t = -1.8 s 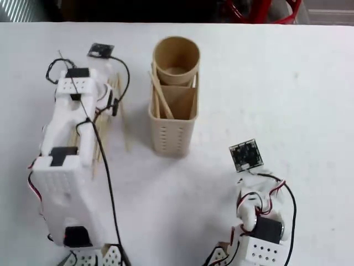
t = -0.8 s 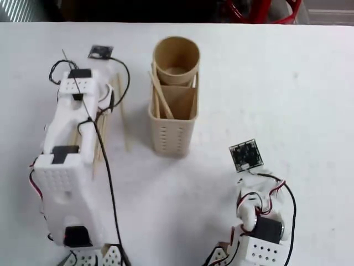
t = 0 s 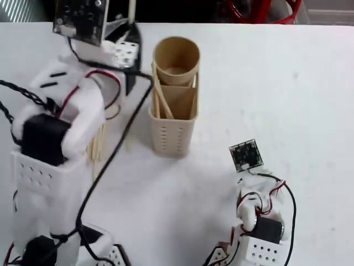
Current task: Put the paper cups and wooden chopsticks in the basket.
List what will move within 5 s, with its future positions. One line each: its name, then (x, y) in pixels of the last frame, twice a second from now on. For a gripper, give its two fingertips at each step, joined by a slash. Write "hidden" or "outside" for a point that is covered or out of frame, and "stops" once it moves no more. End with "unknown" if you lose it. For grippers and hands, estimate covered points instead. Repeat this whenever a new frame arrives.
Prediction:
wooden chopstick: (128, 50) (190, 42) (187, 67) (184, 93) (162, 106) (129, 111) (129, 111) (129, 111) (123, 112) (117, 112) (118, 112)
left gripper: (125, 21)/(134, 23) (191, 25)/(199, 28) (177, 36)/(189, 39) (164, 47)/(179, 50) (129, 64)/(143, 67) (79, 86)/(90, 88) (93, 106)/(101, 110) (111, 108)/(119, 115) (102, 108)/(109, 114) (93, 108)/(100, 112) (105, 103)/(116, 106)

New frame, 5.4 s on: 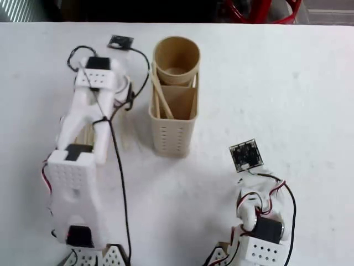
wooden chopstick: (119, 112) (119, 112) (119, 112) (118, 112) (118, 98) (130, 81) (160, 60) (191, 40) (184, 108) (190, 111) (188, 113)
wooden chopstick: (121, 112) (121, 112) (122, 114) (119, 112) (119, 98) (132, 81) (162, 60) (192, 40) (183, 106) stops
left gripper: (115, 100)/(129, 102) (122, 106)/(137, 108) (118, 105)/(131, 107) (116, 105)/(122, 106) (116, 92)/(122, 94) (128, 75)/(134, 76) (159, 50)/(166, 52) (190, 25)/(198, 27) (170, 47)/(184, 54) (95, 53)/(111, 55) (98, 77)/(111, 79)

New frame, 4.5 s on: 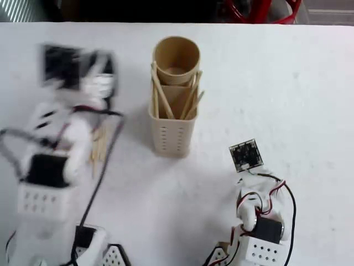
left gripper: (95, 53)/(111, 55) (98, 77)/(111, 79) (101, 100)/(112, 103) (106, 110)/(117, 112) (106, 112)/(117, 115) (106, 113)/(114, 115) (108, 116)/(117, 119) (110, 118)/(119, 121) (109, 118)/(118, 121) (108, 118)/(116, 120) (108, 115)/(113, 117)

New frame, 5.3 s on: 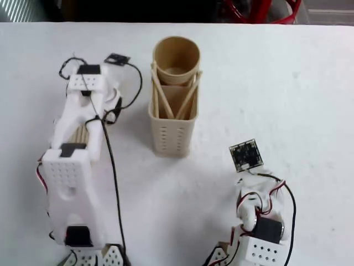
wooden chopstick: (111, 115) (140, 81) (169, 47) (184, 50) (180, 79) (183, 109) stops
wooden chopstick: (110, 115) (138, 81) (166, 47) (182, 50) (178, 77) (180, 106) stops
wooden chopstick: hidden hidden hidden hidden (95, 131) (96, 131) (97, 131) (98, 131) (100, 130) (102, 129) (103, 126)
left gripper: (108, 114)/(113, 116) (137, 76)/(144, 78) (166, 38)/(174, 40) (180, 42)/(188, 45) (166, 62)/(179, 66) (147, 78)/(165, 82) (125, 93)/(141, 97) (104, 108)/(116, 111) (97, 115)/(108, 117) (99, 115)/(111, 118) (100, 117)/(110, 120)

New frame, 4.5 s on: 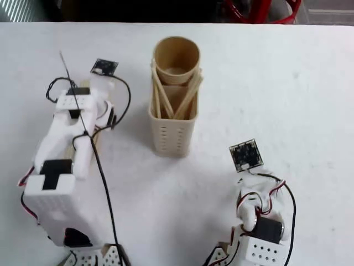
wooden chopstick: (102, 129) (103, 126) (105, 124) (105, 112) (104, 92) (127, 53) (167, 44) (182, 71) (188, 112) stops
wooden chopstick: (102, 121) (103, 120) (104, 119) (103, 108) (102, 90) (126, 51) (165, 43) (177, 68) (178, 104) stops
left gripper: (99, 115)/(111, 118) (100, 117)/(110, 120) (102, 118)/(109, 121) (101, 108)/(108, 111) (100, 91)/(107, 93) (125, 42)/(132, 44) (165, 28)/(173, 30) (179, 31)/(191, 35) (153, 35)/(170, 39) (102, 62)/(119, 64) (93, 105)/(106, 107)

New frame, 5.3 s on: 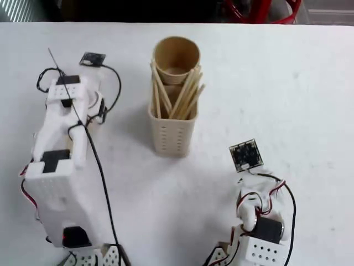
wooden chopstick: (92, 120) (95, 120) (99, 119) (100, 112) (99, 100) (98, 88) (132, 62) (171, 37) (184, 41) (178, 66) (172, 91)
left gripper: (90, 111)/(102, 114) (93, 112)/(103, 114) (97, 113)/(104, 115) (97, 107)/(104, 109) (96, 96)/(103, 98) (95, 85)/(102, 87) (131, 53)/(139, 55) (171, 22)/(180, 24) (178, 15)/(191, 20) (145, 24)/(159, 28) (111, 33)/(126, 35)

